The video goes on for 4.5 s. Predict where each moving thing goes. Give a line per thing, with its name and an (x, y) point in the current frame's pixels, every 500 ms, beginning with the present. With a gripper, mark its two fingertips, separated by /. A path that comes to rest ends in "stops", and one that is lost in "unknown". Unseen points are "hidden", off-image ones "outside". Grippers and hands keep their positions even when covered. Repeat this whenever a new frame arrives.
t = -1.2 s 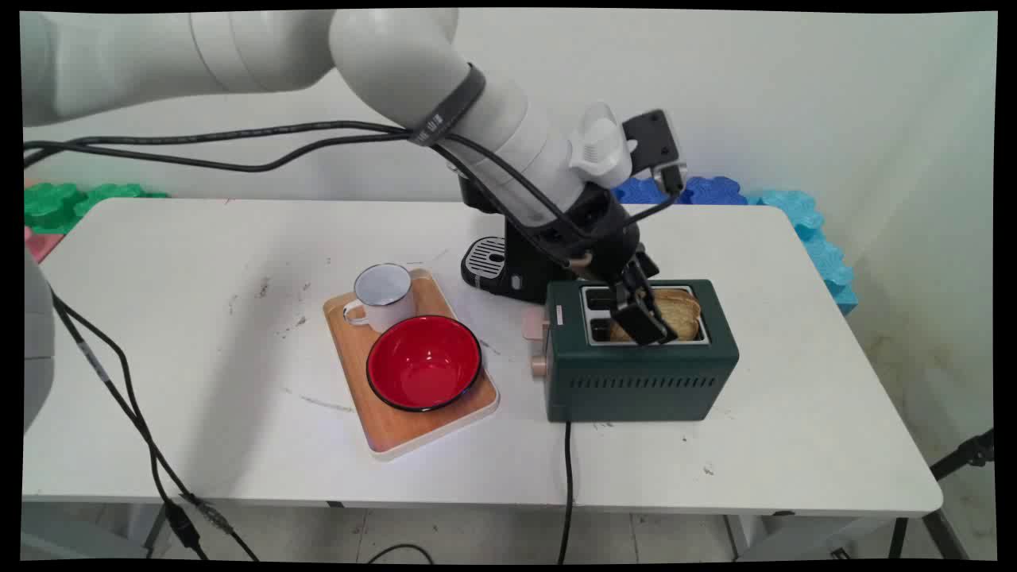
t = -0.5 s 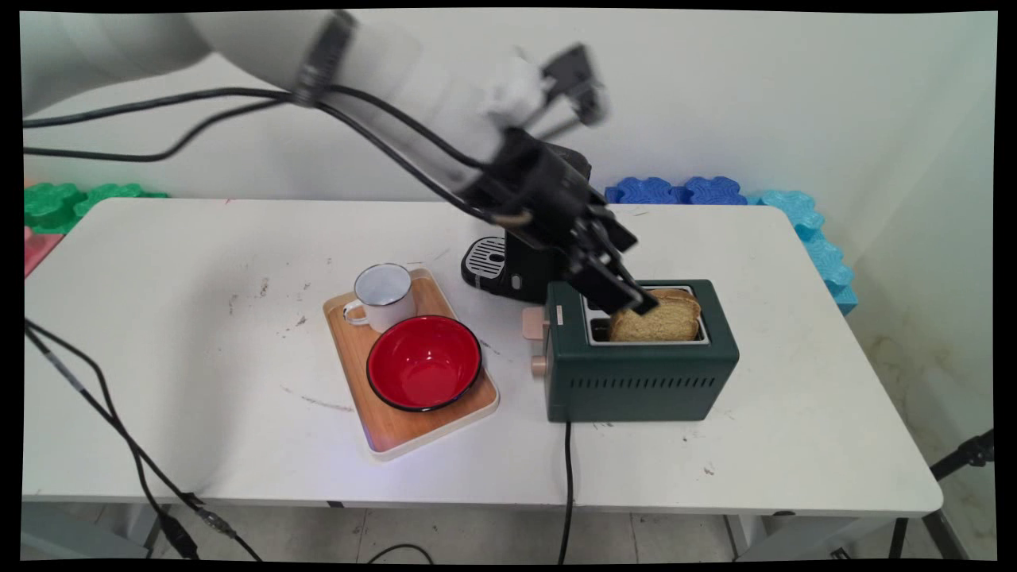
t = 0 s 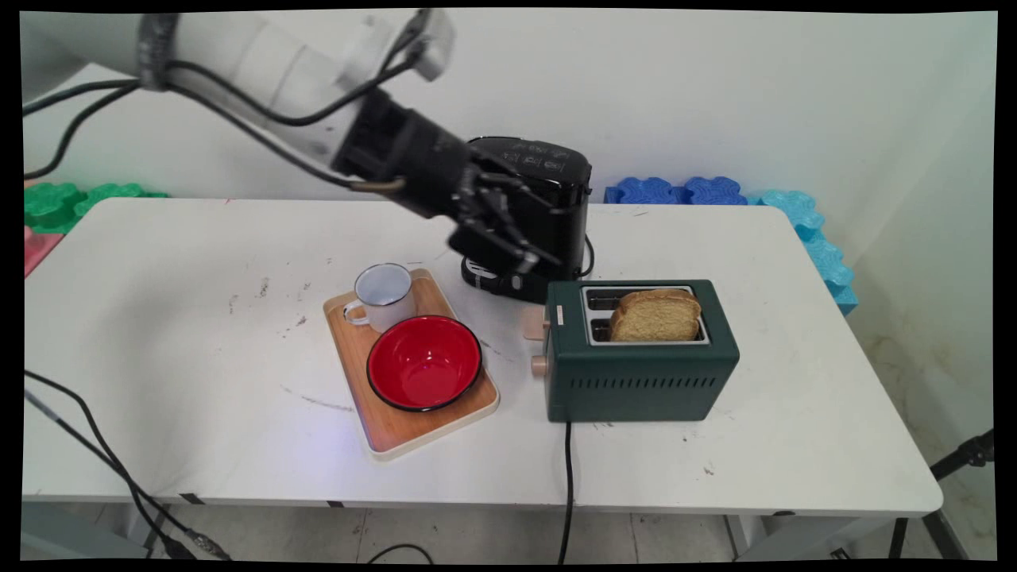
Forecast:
slice of bread: (653, 324) (653, 324) (653, 324) (653, 324) (653, 324) (653, 325) (653, 330) (653, 336) (653, 343) (652, 347)
pink toaster lever: (534, 323) (534, 323) (534, 323) (534, 323) (534, 323) (534, 325) (535, 332) (536, 341) (537, 349) (536, 353)
black robot gripper: (540, 294)/(559, 222) (482, 281)/(483, 225) (488, 283)/(491, 265) (499, 296)/(501, 290) (514, 309)/(515, 301) (524, 315)/(526, 307) (529, 323)/(532, 316) (534, 334)/(536, 326) (534, 342)/(537, 334) (532, 345)/(535, 337)

